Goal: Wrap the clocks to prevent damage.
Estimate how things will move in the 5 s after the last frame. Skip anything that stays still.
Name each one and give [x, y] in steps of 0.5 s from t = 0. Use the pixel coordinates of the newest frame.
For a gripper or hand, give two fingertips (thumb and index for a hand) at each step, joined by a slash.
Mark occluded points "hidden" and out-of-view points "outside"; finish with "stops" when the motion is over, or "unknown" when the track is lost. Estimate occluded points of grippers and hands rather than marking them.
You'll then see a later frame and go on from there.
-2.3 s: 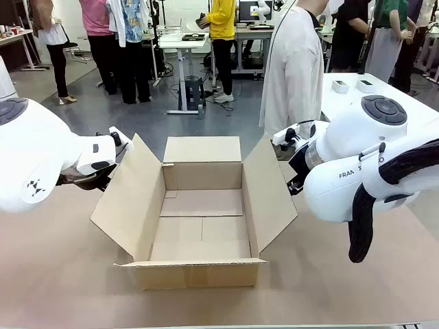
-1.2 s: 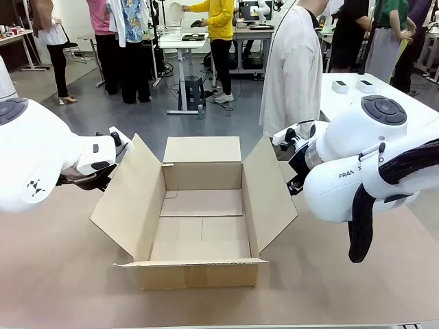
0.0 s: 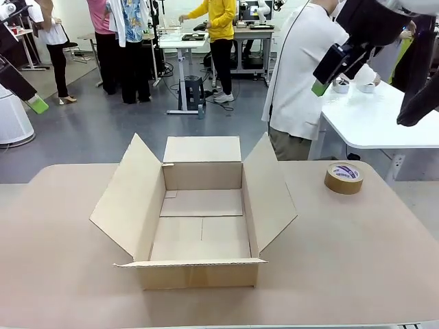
small white clock: [341, 86] [340, 84] [340, 83] hidden [373, 107] stops
small white clock: [366, 86] [377, 85] [385, 93] [389, 107] stops
hand on the left: [371, 83]/[377, 85] [382, 82]/[387, 85] [392, 90]/[397, 94] [398, 104]/[403, 109] [413, 115]/[418, 118] [433, 119]/[438, 120] [425, 107]/[427, 112] [375, 118]/[374, 125] [386, 112]/[387, 117] [397, 98]/[402, 104] [389, 98]/[397, 101]
hand on the right: [335, 84]/[345, 82] [333, 83]/[343, 80] [332, 82]/[342, 79] outside outside outside [370, 83]/[376, 81] outside [366, 88]/[373, 86] outside [359, 91]/[365, 88]
robot's left gripper: [43, 111]/[24, 94] [46, 116]/[28, 99] [4, 100]/[24, 85] outside/[3, 96] outside/[0, 86] outside/[1, 92] outside outside outside [49, 104]/[49, 104] [109, 127]/[109, 127]
robot's right gripper: [347, 77]/[316, 93] [344, 82]/[315, 97] [358, 60]/[351, 68] [385, 64]/[386, 77] [390, 73]/[396, 87] [385, 77]/[389, 89] [382, 85]/[383, 89] [381, 87]/[381, 87] [372, 83]/[372, 83] [296, 107]/[296, 107] [278, 136]/[278, 136]

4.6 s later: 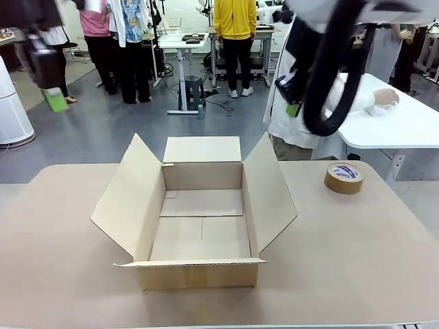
hand on the left: [394, 95]/[399, 100] [388, 99]/[396, 101] [370, 108]/[375, 118] [374, 103]/[380, 110] [378, 98]/[385, 102] outside outside outside outside outside outside
hand on the right: outside [359, 91]/[365, 88] [375, 99]/[384, 97] [370, 97]/[378, 95] [365, 95]/[372, 93] outside outside outside outside outside outside
robot's left gripper: [62, 111]/[62, 111] [113, 127]/[112, 127] [109, 128]/[109, 128] [133, 137]/[133, 137] [130, 156]/[130, 156] [131, 173]/[131, 173] [127, 184]/[127, 184] [129, 195]/[129, 195] [134, 196]/[134, 196] stops
robot's right gripper: [293, 115]/[292, 115] [274, 135]/[273, 135] [277, 134]/[276, 134] [268, 154]/[268, 154] [268, 167]/[268, 167] [270, 176]/[270, 176] [278, 192]/[278, 192] [279, 199]/[279, 199] [280, 204]/[280, 204] stops

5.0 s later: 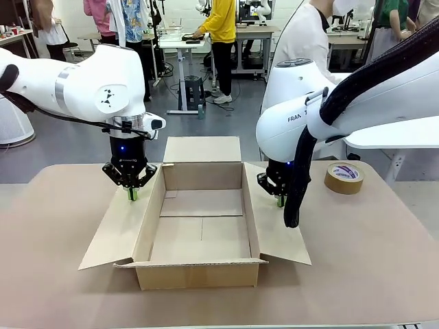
small white clock: hidden hidden hidden [244, 98] [230, 129] [211, 167] [202, 195] [204, 201] stops
small white clock: hidden hidden hidden [250, 77] [233, 124] [212, 181] [201, 220] [202, 225] stops
clear bubble wrap: hidden hidden hidden [246, 88] [230, 129] [211, 180] [200, 216] [201, 221] stops
hand on the left: outside outside outside [233, 80]/[241, 82] [217, 120]/[217, 125] [197, 170]/[186, 180] [187, 199]/[168, 216] [180, 159]/[169, 172] [164, 147]/[159, 154] [159, 158]/[155, 164] [161, 159]/[158, 163]
hand on the right: outside outside outside [263, 94]/[267, 99] [245, 126]/[255, 137] [222, 166]/[241, 184] [212, 191]/[234, 214] [233, 161]/[243, 174] outside outside outside
robot's left gripper: [134, 198]/[134, 198] [134, 198]/[134, 198] [134, 198]/[134, 198] [134, 198]/[134, 198] [134, 198]/[134, 198] [134, 198]/[134, 198] [134, 198]/[134, 198] [134, 198]/[134, 198] [134, 198]/[134, 198] [129, 188]/[129, 188] [90, 147]/[90, 147]
robot's right gripper: [281, 204]/[281, 204] [281, 204]/[281, 204] [281, 204]/[281, 204] [281, 204]/[281, 204] [281, 204]/[281, 204] [281, 204]/[281, 204] [281, 204]/[281, 204] [281, 204]/[281, 204] [281, 204]/[281, 204] [288, 191]/[288, 191] [349, 148]/[349, 149]

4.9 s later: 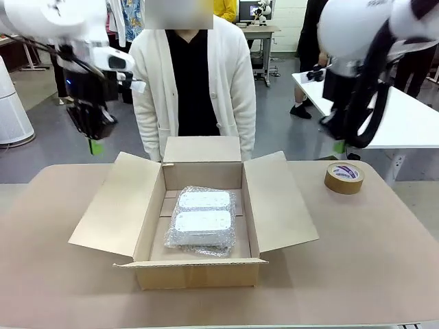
hand on the left: [160, 160]/[156, 165] [168, 152]/[168, 154] [176, 143]/[181, 144] [184, 137]/[192, 137] [182, 199]/[171, 210] [178, 212]/[162, 225] [181, 197]/[168, 207] [185, 200]/[171, 211] [188, 202]/[173, 213] [186, 205]/[171, 213] [185, 205]/[171, 215]
hand on the right: outside outside outside [222, 145]/[217, 149] [210, 161]/[205, 166] [209, 162]/[204, 167] outside outside outside outside outside
robot's left gripper: [97, 153]/[97, 153] [85, 141]/[85, 141] [63, 146]/[63, 146] [42, 148]/[42, 148] [60, 153]/[60, 153] [57, 152]/[57, 151] stops
robot's right gripper: [339, 152]/[339, 152] [362, 150]/[362, 150] [365, 161]/[365, 162] [381, 163]/[381, 163] [372, 167]/[372, 167] [374, 164]/[374, 164] [374, 165]/[374, 165] [374, 165]/[374, 165] [365, 168]/[365, 169] [335, 181]/[335, 182] [330, 184]/[330, 185]

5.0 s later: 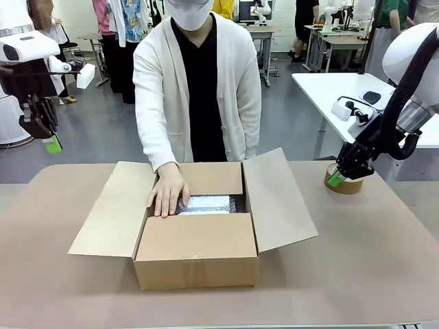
brown cardboard box: [198, 221] [198, 221] [198, 221] [198, 221] [195, 221] [190, 221] [185, 222] stops
hand on the left: [185, 205]/[171, 215] [185, 205]/[171, 215] [184, 205]/[171, 215] [184, 206]/[171, 215] [184, 206]/[171, 215] [184, 206]/[171, 215] [184, 206]/[171, 215] [186, 189]/[174, 198] [184, 168]/[176, 176] outside outside
robot's right gripper: [330, 184]/[330, 185] [325, 185]/[325, 185] [309, 206]/[309, 206] [284, 211]/[284, 212] [271, 204]/[271, 205] [251, 192]/[251, 192] [236, 194]/[236, 194] [233, 198]/[233, 198] stops

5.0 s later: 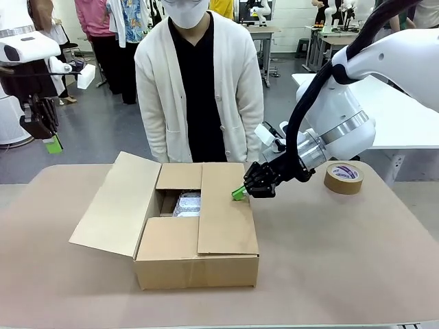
brown cardboard box: [184, 222] [184, 222] [184, 222] [184, 222] [184, 222] [184, 222] [184, 222] [192, 224] [198, 226] stops
robot's left gripper: [57, 152]/[57, 151] [61, 160]/[61, 160] [56, 184]/[56, 183] [61, 186]/[61, 186] [74, 204]/[74, 203] [95, 214]/[95, 214] [120, 207]/[120, 207] [142, 196]/[142, 196] [155, 204]/[155, 204] stops

